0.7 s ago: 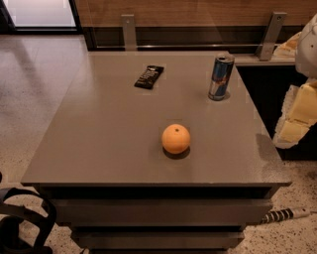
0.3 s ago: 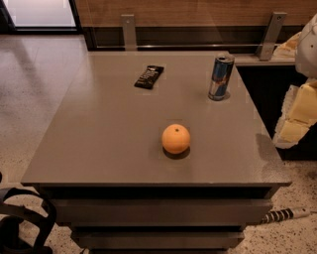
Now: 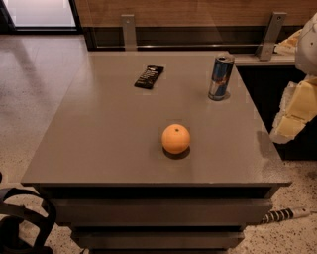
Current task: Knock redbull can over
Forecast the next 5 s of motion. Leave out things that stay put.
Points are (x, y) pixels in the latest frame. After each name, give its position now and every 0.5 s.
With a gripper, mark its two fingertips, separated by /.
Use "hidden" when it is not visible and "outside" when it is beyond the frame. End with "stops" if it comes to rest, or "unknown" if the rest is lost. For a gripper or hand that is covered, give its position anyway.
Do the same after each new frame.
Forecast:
white robot gripper with yellow fingers: (275, 139)/(276, 49) (269, 127)/(287, 53) (263, 115)/(291, 57) (256, 103)/(287, 59) (247, 94)/(276, 57) (238, 88)/(267, 50) (225, 82)/(253, 42) (219, 87)/(241, 49) (218, 93)/(237, 58) (218, 95)/(235, 67) (215, 88)/(225, 74)

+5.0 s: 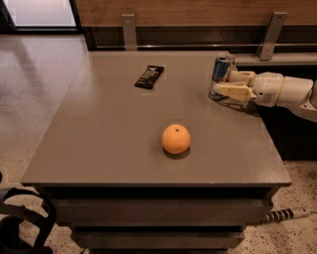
blue and silver Red Bull can: (221, 77) (220, 76) (219, 75) (220, 73) (223, 69) (227, 71) (229, 83) (227, 92) (219, 98) stops
white robot gripper with yellow fingers: (215, 88)/(225, 74) (215, 87)/(225, 73) (215, 85)/(224, 72) (216, 83)/(224, 70) (219, 80)/(226, 65) (224, 81)/(229, 66) (227, 92)/(231, 77) (225, 101)/(229, 86) (219, 105)/(223, 91) (218, 105)/(223, 91) (217, 109)/(224, 87)

